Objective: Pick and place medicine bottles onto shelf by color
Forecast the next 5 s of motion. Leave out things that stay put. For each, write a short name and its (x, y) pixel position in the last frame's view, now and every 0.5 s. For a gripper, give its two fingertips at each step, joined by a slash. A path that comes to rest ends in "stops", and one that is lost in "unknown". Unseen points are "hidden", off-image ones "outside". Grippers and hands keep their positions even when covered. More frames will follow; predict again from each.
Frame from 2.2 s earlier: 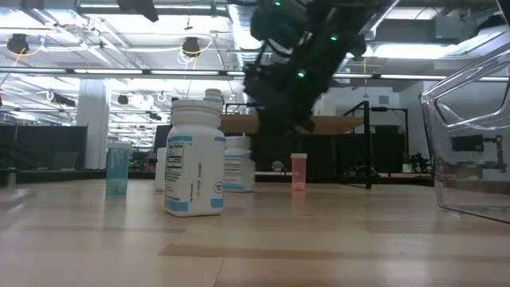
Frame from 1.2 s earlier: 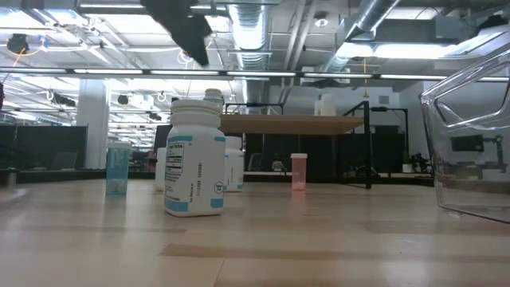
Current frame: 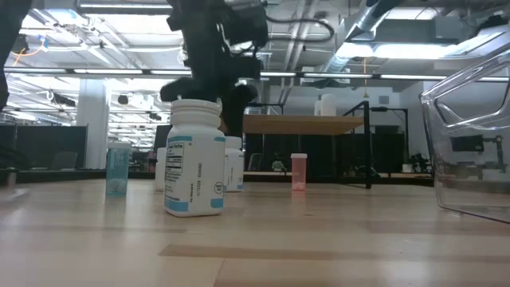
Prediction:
white bottle with blue label: (227, 164) (227, 164) (229, 104) (228, 62) (216, 85) (214, 99) stops
robot's left gripper: (238, 145)/(216, 149) (235, 157)/(217, 161) (224, 115)/(216, 112) (227, 64)/(224, 61) (213, 86)/(212, 82) (217, 97)/(216, 96) (217, 97)/(216, 95) (225, 83)/(226, 79) (233, 29)/outside outside (223, 2)/outside
robot's right gripper: (366, 7)/(373, 18) (366, 7)/(373, 18) (368, 9)/(375, 19) (368, 8)/(374, 19) (368, 8)/(374, 19) (368, 9)/(374, 19) (368, 9)/(374, 19) (368, 9)/(374, 19) (369, 9)/(376, 20) (380, 16)/(386, 25) (391, 18)/(394, 27)

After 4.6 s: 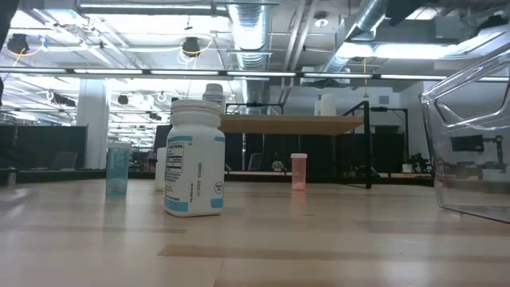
robot's left gripper: outside (222, 36)/(172, 8) (238, 70)/(187, 58) (210, 89)/(151, 74) (211, 71)/(160, 54) (192, 91)/(142, 79) (219, 74)/(178, 65) (221, 75)/(182, 66) (227, 77)/(190, 68) (234, 78)/(198, 71) (215, 91)/(158, 81)
robot's right gripper: (386, 18)/(390, 27) (394, 17)/(396, 27) (396, 17)/(398, 27) (400, 19)/(401, 28) (396, 17)/(398, 27) stops

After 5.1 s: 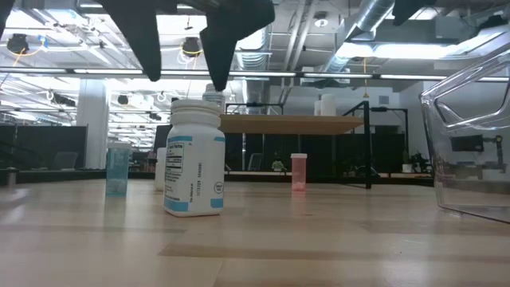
white bottle with blue label: (194, 159) (194, 159) (194, 159) (195, 159) (197, 159) (200, 148) (205, 121) (213, 71) (218, 53) (210, 84) (209, 93)
robot's left gripper: (220, 89)/(161, 80) (226, 116)/(163, 112) (232, 123)/(170, 121) (232, 145)/(175, 147) (230, 144)/(177, 145) (223, 144)/(184, 144) (225, 123)/(203, 120) (228, 55)/(213, 47) (224, 50)/(219, 45) (214, 80)/(212, 76) (213, 90)/(211, 87)

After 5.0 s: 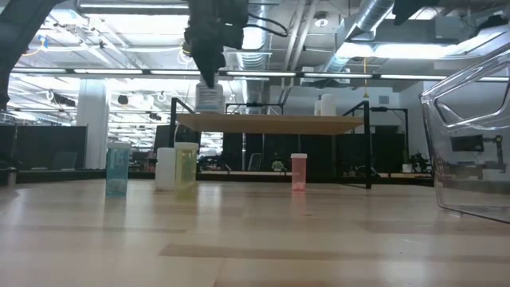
robot's left gripper: (213, 90)/(211, 87) (217, 91)/(215, 87) (216, 86)/(214, 82) (217, 52)/(219, 44) (211, 3)/outside (182, 19)/(171, 1) (153, 18)/(148, 2) (152, 78)/(146, 67) (148, 122)/(142, 120) (163, 148)/(158, 150) (175, 156)/(172, 160)
robot's right gripper: (393, 15)/(395, 25) (393, 15)/(395, 25) (393, 15)/(396, 25) (393, 15)/(396, 25) (393, 15)/(396, 25) (390, 13)/(393, 24) (386, 11)/(389, 22) (379, 6)/(382, 18) stops

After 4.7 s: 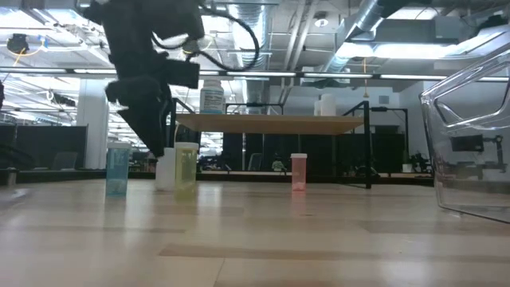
small plain white bottle: (166, 169) (166, 169) (174, 158) (216, 102) (254, 61) (276, 76) (298, 92) (299, 101) (297, 104) stops
robot's left gripper: (165, 154)/(160, 158) (170, 162)/(165, 165) (172, 163)/(169, 166) (187, 139)/(186, 137) (254, 43)/(256, 38) (277, 52)/(281, 48) (300, 85)/(304, 83) (298, 96)/(301, 94) stops

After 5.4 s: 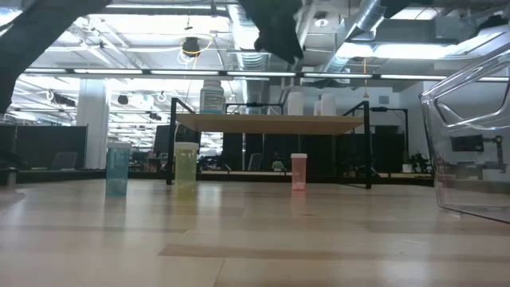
robot's left gripper: (295, 63)/(302, 58) (258, 48)/(261, 40) (242, 12)/(242, 4) outside (171, 19)/(165, 7) (114, 87)/(98, 75) (109, 140)/(89, 138) (113, 156)/(93, 155) (119, 154)/(101, 154) (119, 154)/(98, 155) (121, 168)/(102, 172)

